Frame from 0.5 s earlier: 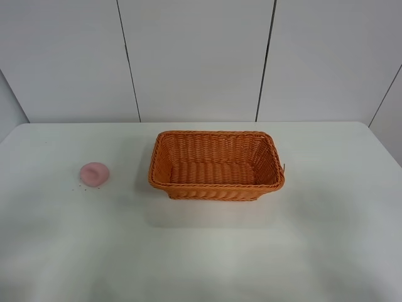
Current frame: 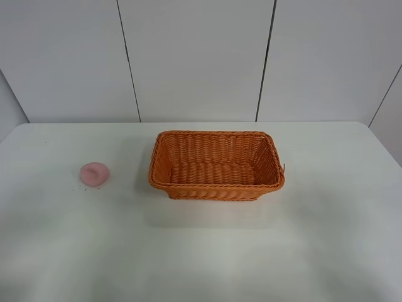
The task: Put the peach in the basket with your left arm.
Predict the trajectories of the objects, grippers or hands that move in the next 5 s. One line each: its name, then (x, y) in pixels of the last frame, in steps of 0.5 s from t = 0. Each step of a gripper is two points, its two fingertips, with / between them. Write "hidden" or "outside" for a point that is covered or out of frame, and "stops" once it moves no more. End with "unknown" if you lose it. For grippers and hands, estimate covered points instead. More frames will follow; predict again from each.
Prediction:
pink peach: (94, 174) (94, 174) (94, 174) (94, 174) (94, 174) (94, 174) (90, 164) (92, 136) (134, 129) (211, 160) (206, 168)
black robot gripper: outside outside (56, 140)/(90, 137) (62, 150)/(95, 148) (69, 164)/(101, 161) (77, 178)/(107, 175) (78, 167)/(99, 167) (82, 135)/(94, 140) (125, 127)/(135, 134) (204, 158)/(212, 165) (187, 131)/(213, 138)

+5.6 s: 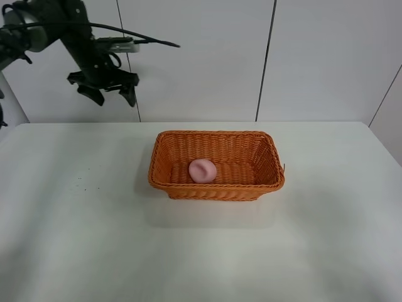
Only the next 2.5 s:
black robot gripper: (101, 106)/(133, 107) (60, 117)/(96, 116) (23, 141)/(67, 141) (0, 192)/(28, 192) outside outside

